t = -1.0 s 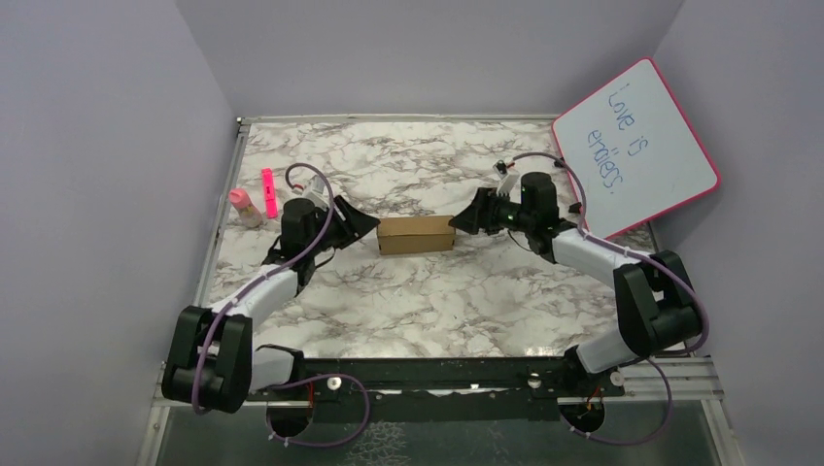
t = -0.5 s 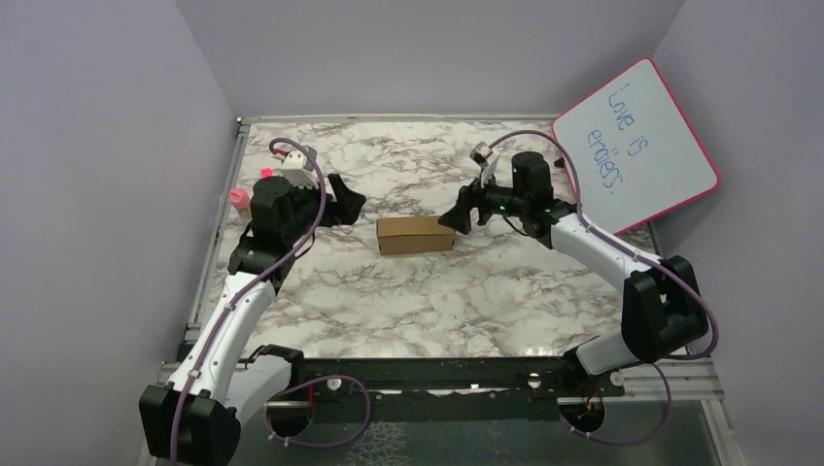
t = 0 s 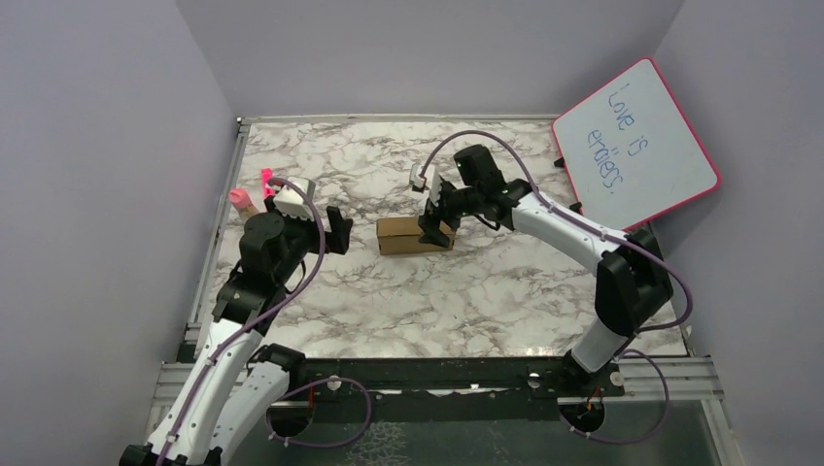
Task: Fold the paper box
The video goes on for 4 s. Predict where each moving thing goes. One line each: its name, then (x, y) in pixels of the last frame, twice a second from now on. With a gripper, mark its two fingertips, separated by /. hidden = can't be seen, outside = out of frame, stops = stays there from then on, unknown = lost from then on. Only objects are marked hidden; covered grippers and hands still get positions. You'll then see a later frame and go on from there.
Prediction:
robot's left gripper: (312, 211)/(350, 219) (302, 212)/(342, 219) (302, 212)/(342, 219) (301, 212)/(340, 219) (297, 214)/(337, 219) (297, 214)/(337, 219) (297, 214)/(337, 219) (292, 214)/(333, 217) (262, 220)/(305, 214)
robot's right gripper: (420, 239)/(427, 208) (421, 240)/(422, 207) (415, 243)/(413, 219) (412, 245)/(410, 225) (407, 239)/(406, 221) (413, 262)/(412, 228) (410, 273)/(417, 236) (465, 197)/(501, 183) (543, 197)/(584, 206)

